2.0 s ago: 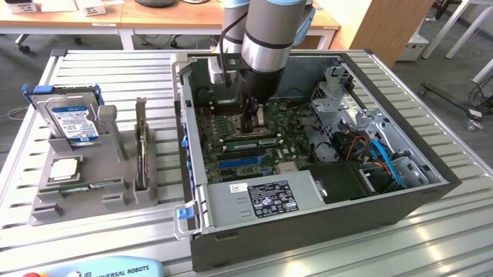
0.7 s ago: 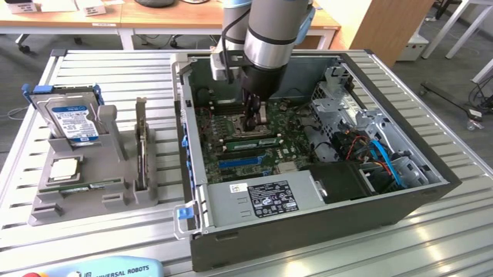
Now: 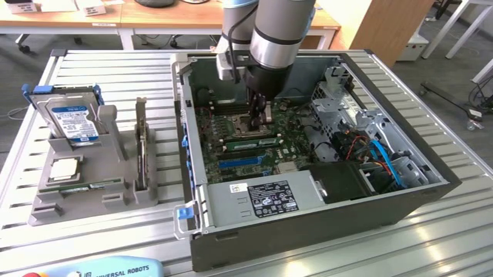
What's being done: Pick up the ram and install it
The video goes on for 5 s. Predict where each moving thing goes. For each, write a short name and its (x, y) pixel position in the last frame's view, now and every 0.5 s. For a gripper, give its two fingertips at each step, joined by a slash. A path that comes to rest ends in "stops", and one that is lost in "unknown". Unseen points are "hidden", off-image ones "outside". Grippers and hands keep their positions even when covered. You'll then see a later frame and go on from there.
gripper: (252, 128)/(252, 128) (255, 128)/(255, 128) (259, 128)/(259, 128) stops

